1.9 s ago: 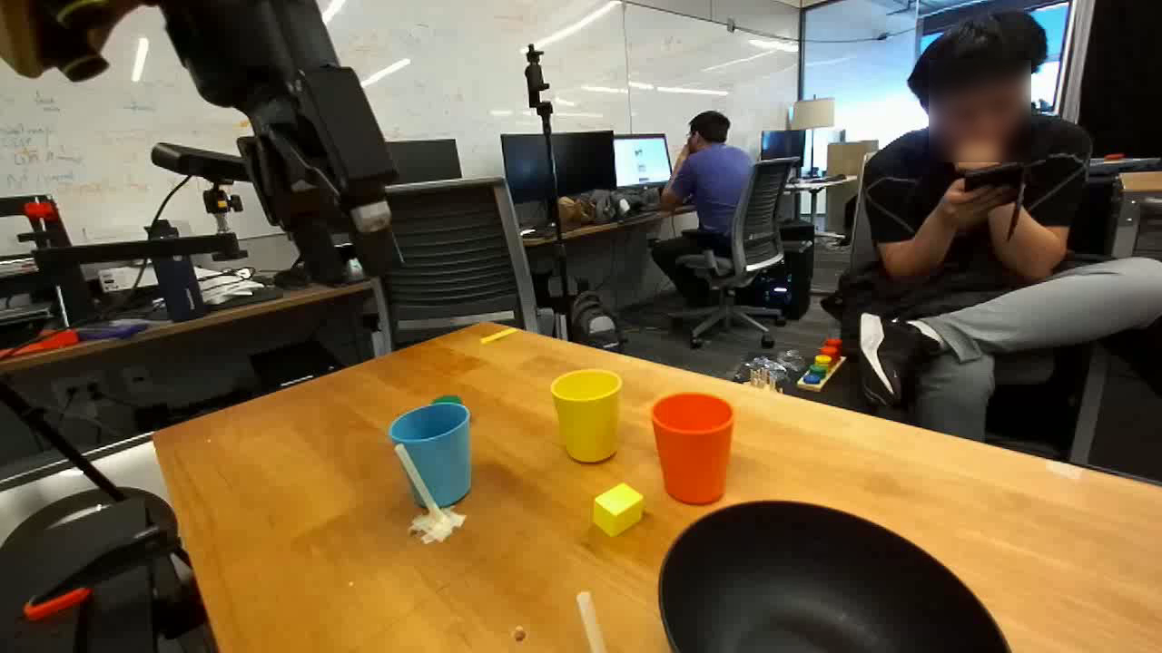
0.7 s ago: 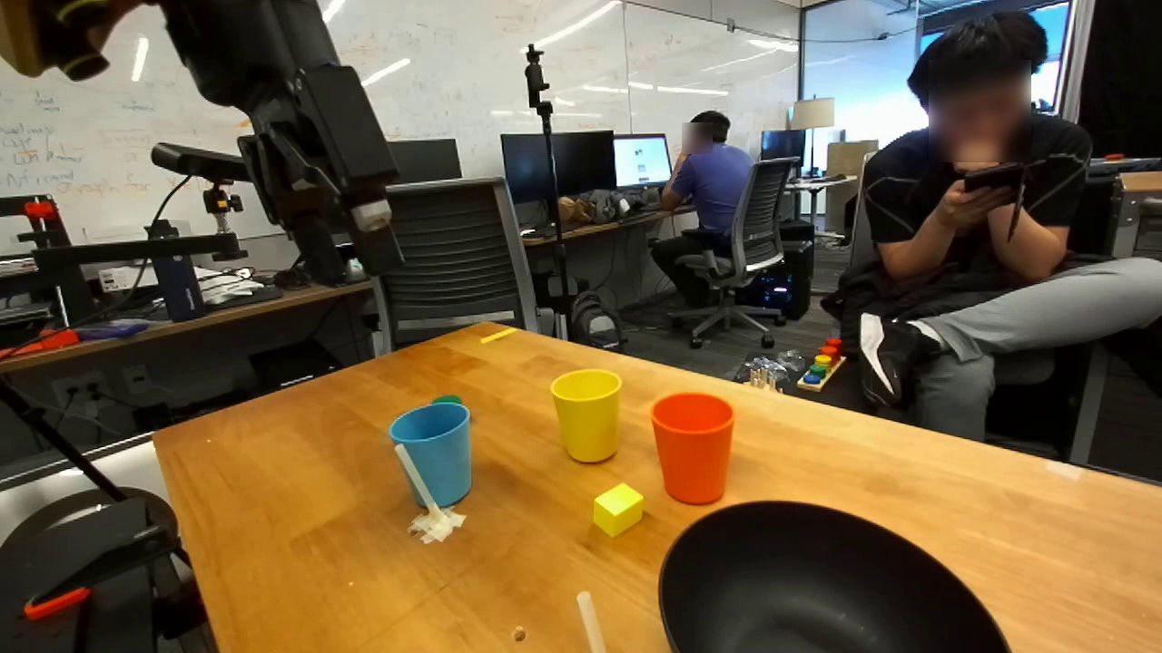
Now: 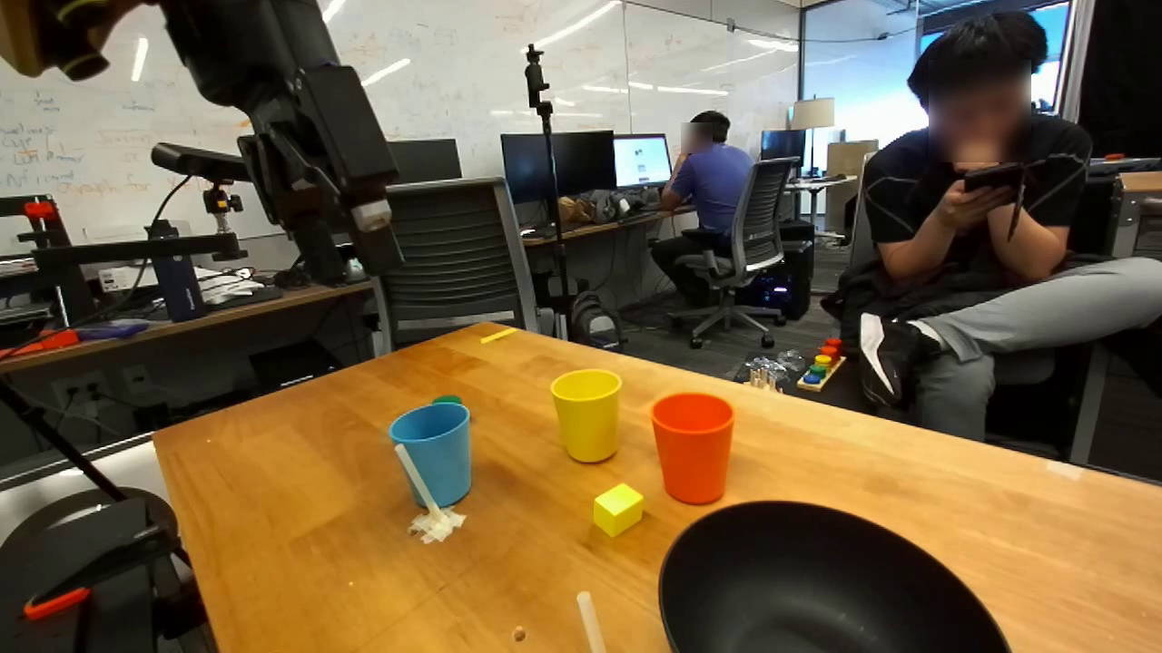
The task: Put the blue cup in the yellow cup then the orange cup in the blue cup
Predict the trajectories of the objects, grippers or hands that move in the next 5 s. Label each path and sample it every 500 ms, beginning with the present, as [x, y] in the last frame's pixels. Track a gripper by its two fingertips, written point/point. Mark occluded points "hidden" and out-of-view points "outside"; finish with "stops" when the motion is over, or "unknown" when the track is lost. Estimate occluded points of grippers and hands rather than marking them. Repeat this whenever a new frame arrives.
blue cup: [432, 455] [432, 455] [432, 455] [432, 455] [432, 455] [432, 455] [432, 455] [432, 455] [433, 454] [440, 445] [447, 436]
gripper: [387, 272]/[334, 280] [387, 272]/[334, 280] [387, 272]/[334, 280] [375, 294]/[326, 292] [377, 339]/[334, 316] [437, 368]/[392, 341] [454, 414]/[408, 383] [467, 432]/[422, 399] [472, 460]/[431, 427] [459, 467]/[444, 453] [457, 453]/[455, 451]

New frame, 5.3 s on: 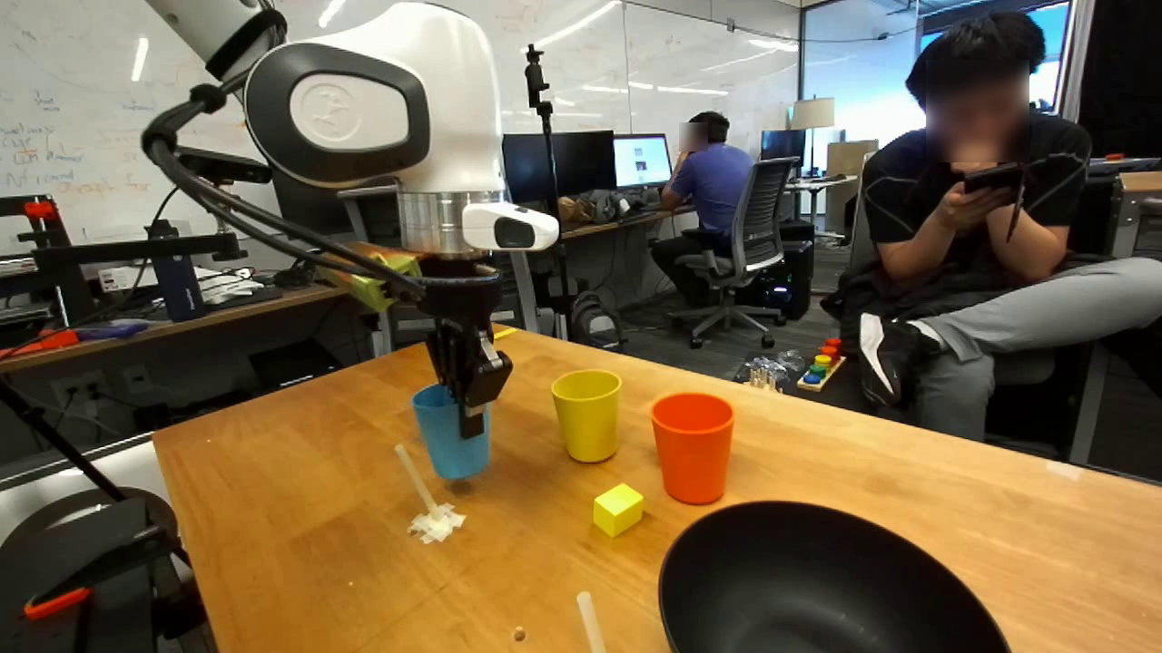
blue cup: [452, 430] [488, 350] [537, 288] [567, 294] [574, 329] [579, 354] [582, 378] [585, 401] stops
gripper: [472, 435]/[470, 433] [503, 349]/[501, 348] [561, 278]/[559, 277] [585, 294]/[583, 293] [585, 341]/[584, 339] [592, 361]/[591, 359] [590, 389]/[589, 386] [590, 402]/[582, 389] [605, 391]/[581, 357] [637, 336]/[605, 301] [697, 352]/[660, 305]

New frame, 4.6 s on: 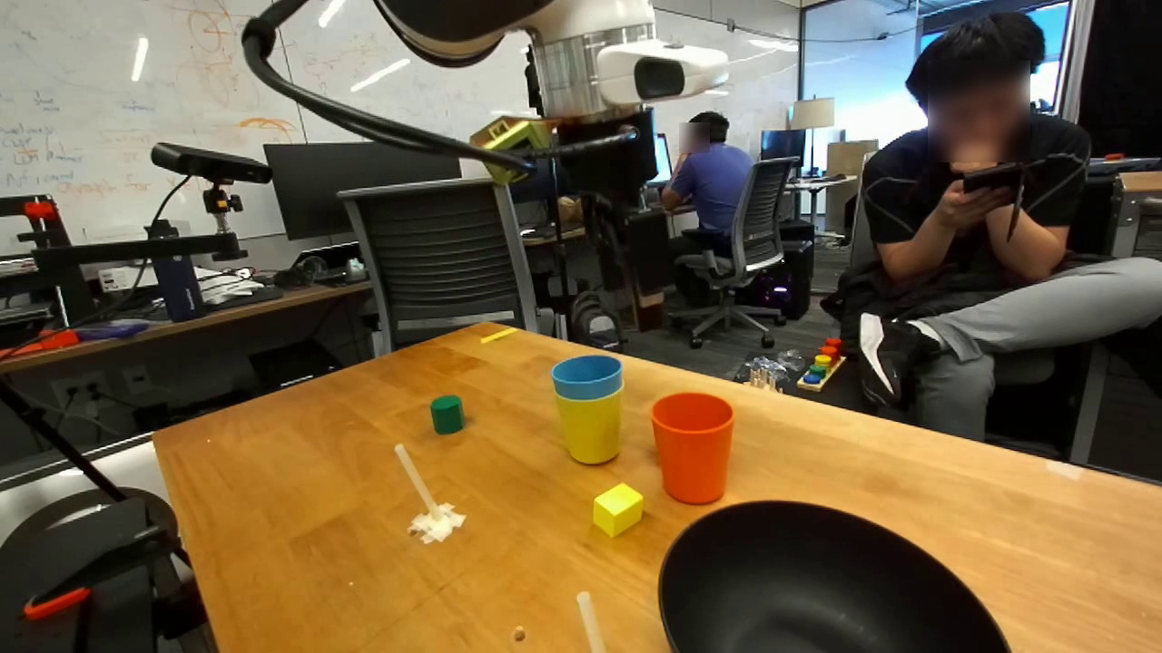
orange cup: [692, 446] [692, 446] [692, 446] [692, 446] [692, 446] [692, 446] [688, 444] [683, 441] [684, 398] [664, 318] [606, 287]
gripper: [649, 330]/[615, 294] [707, 362]/[669, 311] [715, 418]/[678, 356] [713, 439]/[676, 379] [730, 464]/[691, 403] [724, 473]/[687, 417] [703, 458]/[688, 435] [696, 449]/[694, 446] [702, 421]/[700, 418] [678, 300]/[676, 298] [604, 252]/[602, 250]

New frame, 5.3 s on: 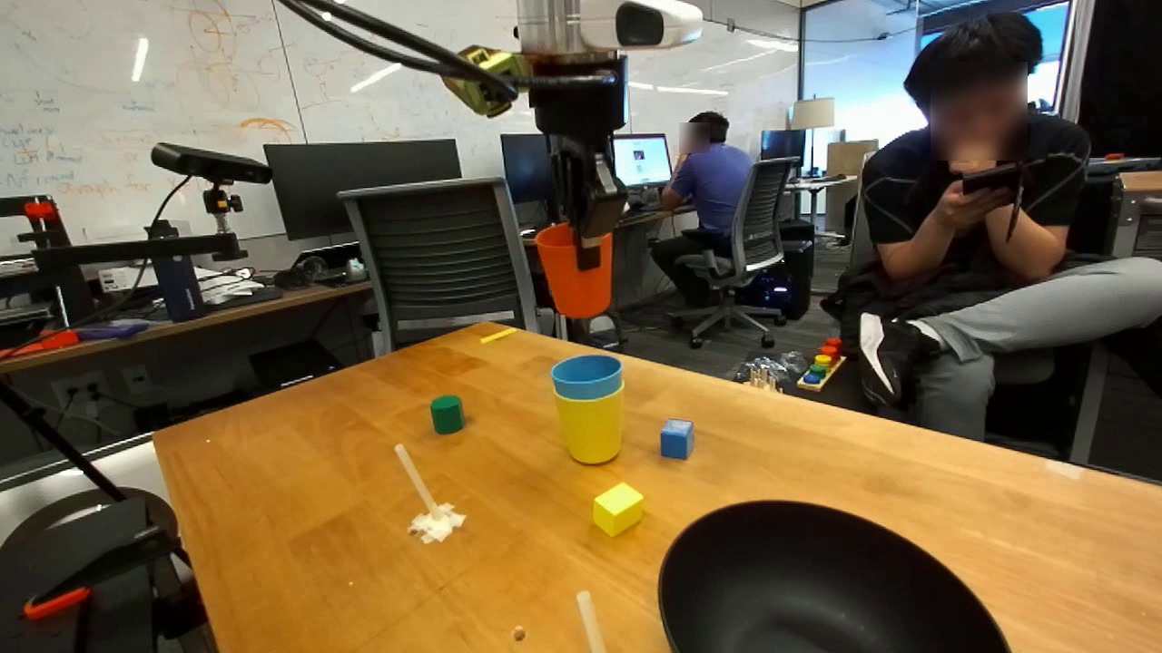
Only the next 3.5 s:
orange cup: [576, 270] [572, 306] [579, 328] [586, 349] [586, 383] stops
gripper: [589, 269]/[587, 268] [583, 311]/[582, 309] [592, 334]/[591, 331] [598, 353]/[597, 351] [607, 376]/[592, 352] [618, 342]/[584, 304] [553, 263]/[505, 244] [393, 317]/[337, 305]

